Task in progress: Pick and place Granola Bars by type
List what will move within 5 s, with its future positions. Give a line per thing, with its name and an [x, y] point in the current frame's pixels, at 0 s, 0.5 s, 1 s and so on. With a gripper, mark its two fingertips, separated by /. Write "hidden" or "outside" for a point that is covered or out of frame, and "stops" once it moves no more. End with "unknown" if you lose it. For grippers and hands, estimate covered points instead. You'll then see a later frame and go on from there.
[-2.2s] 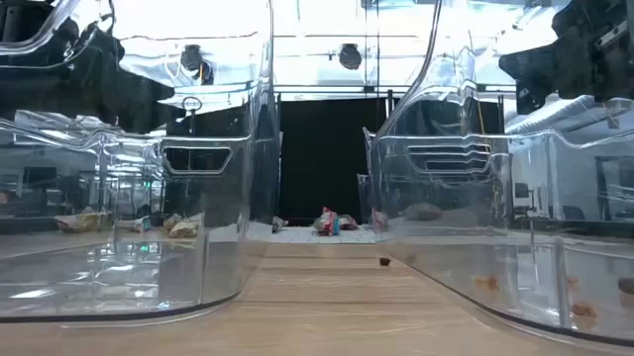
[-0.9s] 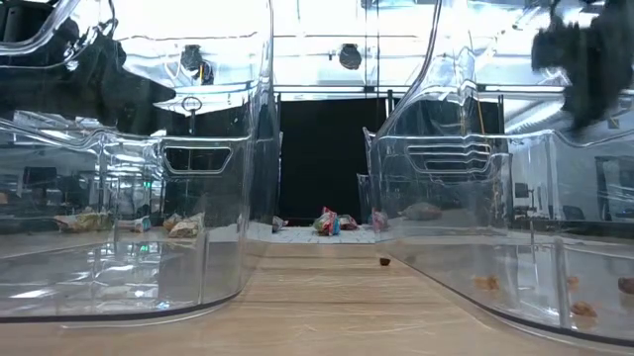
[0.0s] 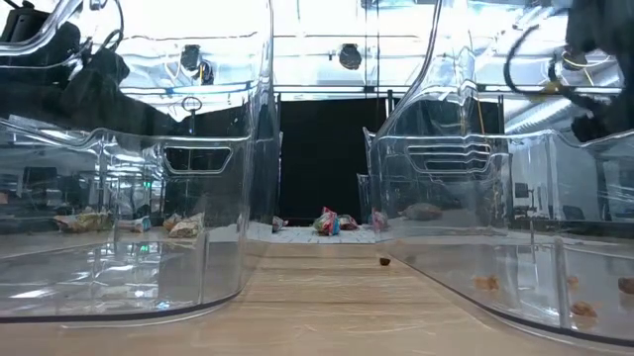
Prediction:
blue Chewy granola bar: hidden hidden hidden [554, 79] [529, 105] [491, 154] [469, 212] [472, 225] stops
robot's right gripper: outside outside [589, 134]/[588, 135] [506, 51]/[505, 52] [484, 63]/[470, 77] [493, 18]/[454, 59] outside outside outside outside [556, 6]/[556, 6]

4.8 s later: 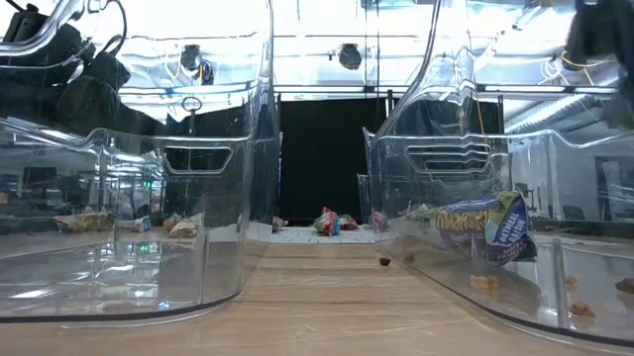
blue Chewy granola bar: [472, 225] [472, 225] [472, 225] [449, 225] [448, 225] [448, 225] [448, 225] [448, 225] [438, 225] [428, 224] [428, 224]
blue and green oatmeal raisin bar: hidden [575, 40] [577, 91] [586, 245] [582, 253] [582, 253] [582, 253] [582, 253] [560, 255] [540, 257] [540, 257]
clear plastic bin: [515, 188] [515, 188] [515, 188] [515, 188] [515, 188] [515, 188] [515, 188] [515, 188] [505, 187] [495, 186] [495, 186]
robot's right gripper: [618, 95]/[618, 96] [517, 5]/[517, 5] [535, 24]/[514, 46] outside outside outside outside outside outside outside outside

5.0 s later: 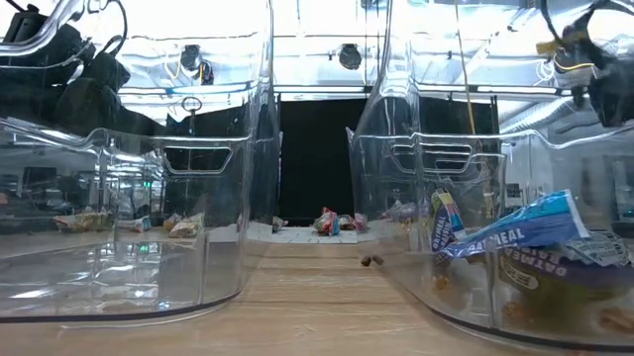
blue Chewy granola bar: hidden hidden hidden hidden hidden hidden [588, 93] [497, 69] [408, 163] [431, 182] [454, 201]
robot's right gripper: outside outside outside outside outside [620, 205]/[619, 206] [527, 67]/[527, 68] [450, 44]/[450, 45] [453, 68]/[438, 90] [487, 59]/[471, 77] [492, 82]/[485, 91]

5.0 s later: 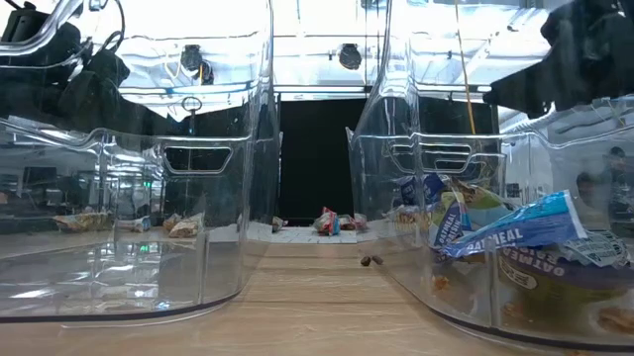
red and teal granola bar: [327, 222] [327, 222] [327, 222] [327, 222] [327, 222] [327, 222] [331, 222] [337, 222] stops
red and teal granola bar: [276, 223] [276, 223] [276, 223] [276, 223] [276, 223] [276, 223] [292, 196] [335, 126] [375, 108] hidden hidden
robot's left gripper: [184, 140]/[171, 127] [183, 141]/[170, 124] [187, 137]/[184, 113] [230, 139]/[256, 126] [262, 187]/[295, 183] [244, 218]/[282, 218] [260, 225]/[274, 224] [299, 161]/[300, 161] [384, 100]/[384, 99] [396, 135]/[401, 129] [354, 164]/[372, 155]
robot's right gripper: [492, 82]/[485, 91] [490, 84]/[483, 90] [483, 90]/[478, 95] stops

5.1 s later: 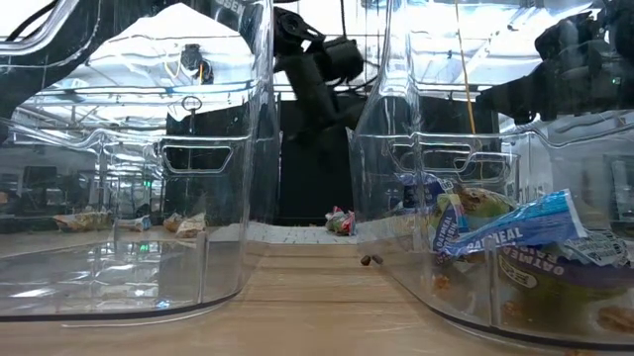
red and teal granola bar: [340, 222] [340, 222] [340, 222] [338, 220] [337, 218] [356, 160] [381, 121] hidden hidden hidden hidden
robot's left gripper: [331, 171]/[350, 168] [313, 182]/[332, 175] [324, 212]/[347, 208] [320, 224]/[336, 222] [327, 221]/[328, 221] [338, 153]/[339, 153] [389, 114]/[389, 114] [401, 144]/[403, 142] [374, 146]/[387, 134] [321, 171]/[337, 164] [321, 193]/[337, 186]

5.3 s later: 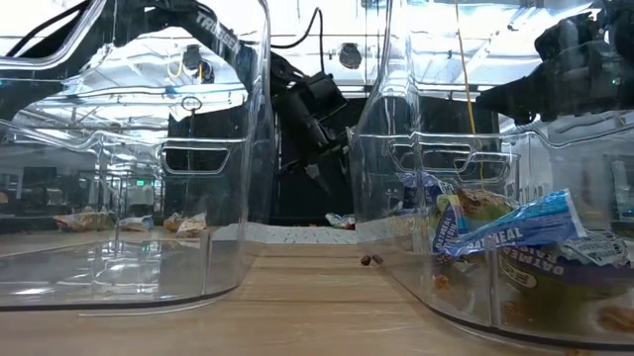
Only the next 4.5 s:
robot's left gripper: [330, 192]/[347, 184] [342, 194]/[347, 191] [348, 197]/[349, 197] [358, 192]/[358, 192] [390, 121]/[390, 121] [363, 97]/[363, 97] [326, 141]/[326, 141] [320, 165]/[320, 165] [339, 169]/[339, 169] [331, 145]/[331, 145]

